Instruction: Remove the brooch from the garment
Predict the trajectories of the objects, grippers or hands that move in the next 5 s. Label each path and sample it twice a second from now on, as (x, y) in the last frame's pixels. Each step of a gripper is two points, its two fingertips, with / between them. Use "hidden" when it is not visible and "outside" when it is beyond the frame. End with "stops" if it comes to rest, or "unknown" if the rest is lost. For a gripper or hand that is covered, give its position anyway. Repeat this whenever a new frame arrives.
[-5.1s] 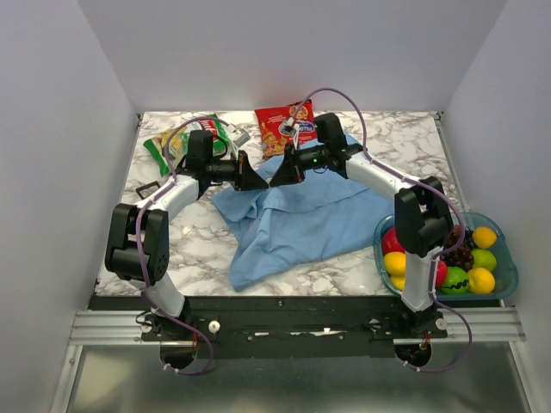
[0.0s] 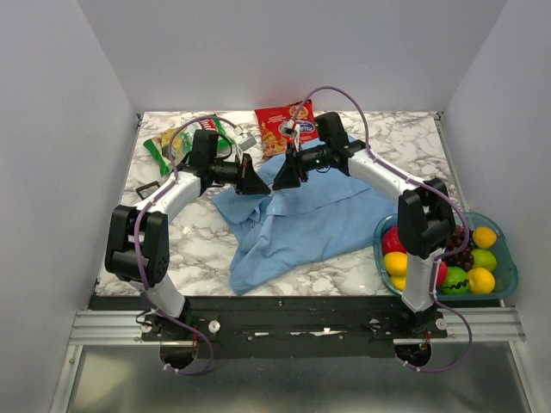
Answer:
robot's right gripper: (273, 187)/(274, 182) (273, 188)/(274, 183) (275, 188)/(276, 183) (277, 186)/(278, 182) (276, 186)/(277, 182) (276, 186)/(277, 182) (275, 186)/(275, 184) (274, 187)/(274, 186) (272, 185)/(273, 185) (274, 188)/(276, 188) (289, 181)/(294, 177)

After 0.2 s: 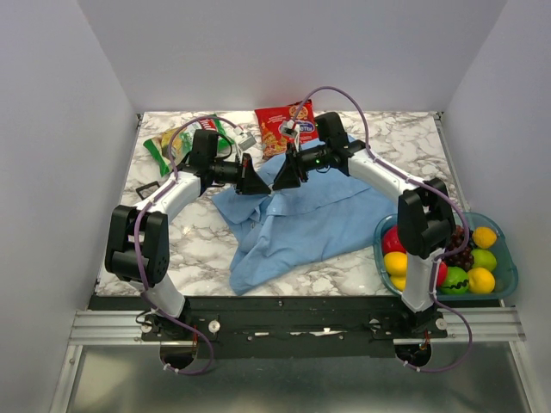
robot's right gripper: (273, 188)/(274, 183) (273, 188)/(274, 183) (277, 186)/(278, 182) (276, 186)/(277, 182) (276, 186)/(277, 182) (275, 186)/(276, 183) (275, 186)/(275, 184) (273, 187)/(274, 186) (273, 188)/(274, 188) (275, 187)/(280, 186) (295, 180)/(301, 176)

